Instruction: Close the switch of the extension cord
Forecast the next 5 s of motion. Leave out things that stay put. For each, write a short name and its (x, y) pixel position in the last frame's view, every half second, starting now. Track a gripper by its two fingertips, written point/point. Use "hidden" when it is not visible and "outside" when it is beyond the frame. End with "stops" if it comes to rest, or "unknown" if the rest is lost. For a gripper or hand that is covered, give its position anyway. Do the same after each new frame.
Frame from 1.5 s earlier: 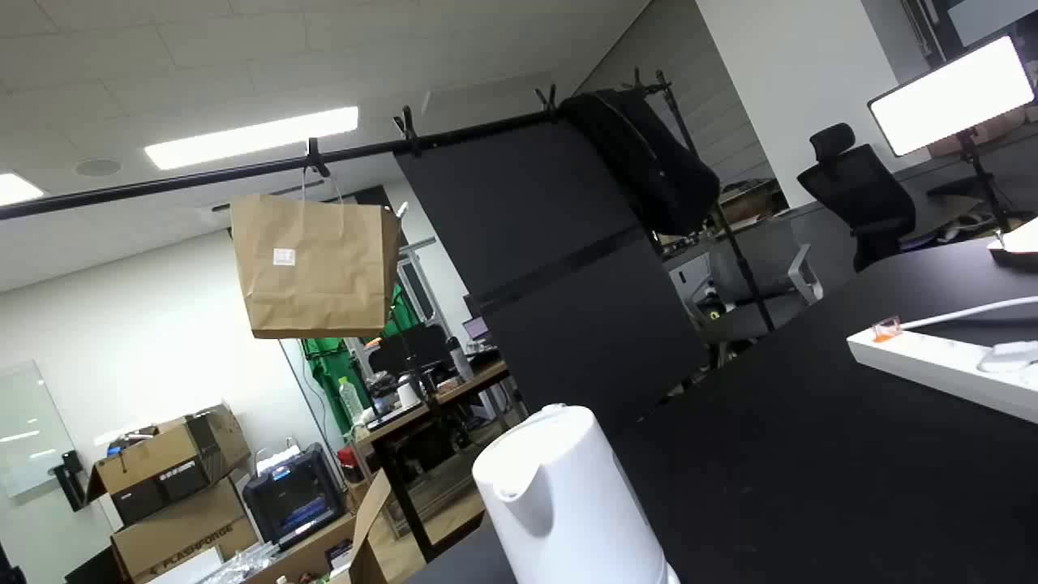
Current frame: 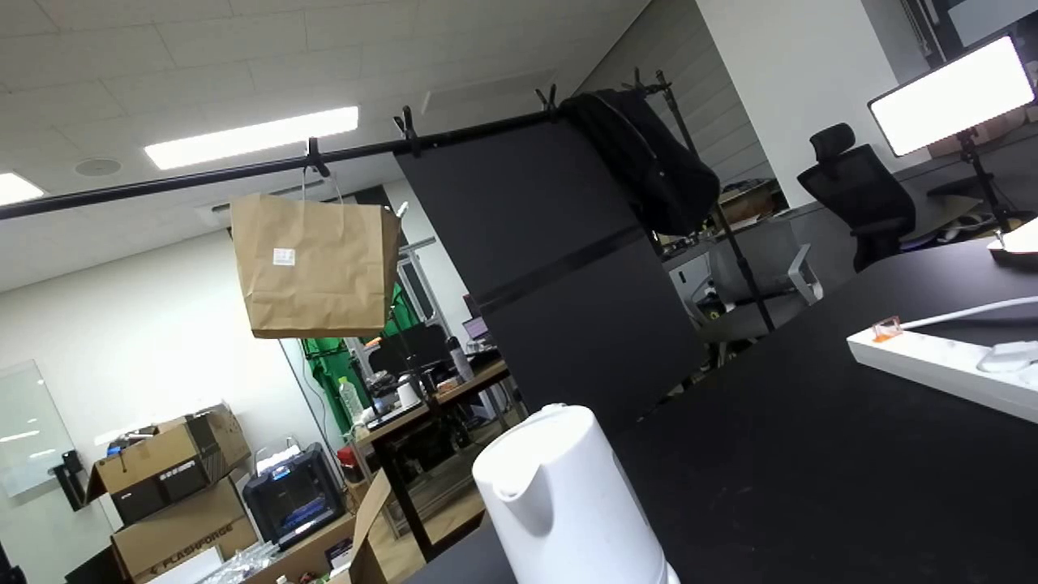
gripper: outside outside/(1010, 90) outside/(1007, 91) (1023, 70)/(971, 100) (910, 126)/(874, 147) (834, 188)/(822, 194) (833, 250)/(832, 251) (874, 261)/(873, 261) (874, 263)/(874, 263) (879, 292)/(879, 292) (889, 318)/(888, 318)

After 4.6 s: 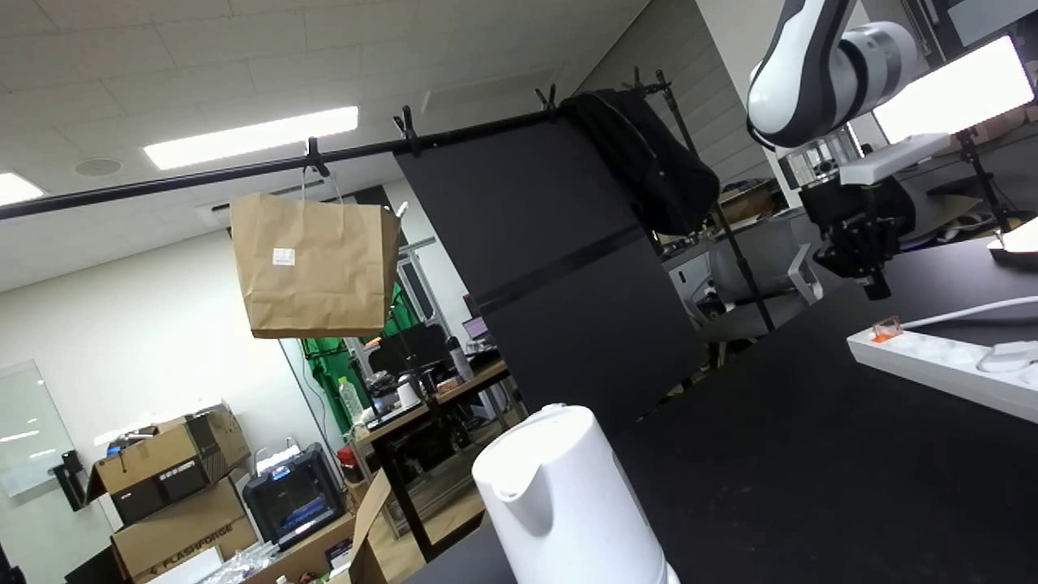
gripper: (881, 297)/(881, 297) (889, 323)/(888, 323) (886, 336)/(886, 336) (890, 333)/(889, 333) (899, 330)/(898, 330) (903, 329)/(903, 329) (916, 327)/(915, 327) (913, 326)/(912, 327) (875, 322)/(874, 322) (835, 283)/(824, 287) (839, 251)/(811, 267)

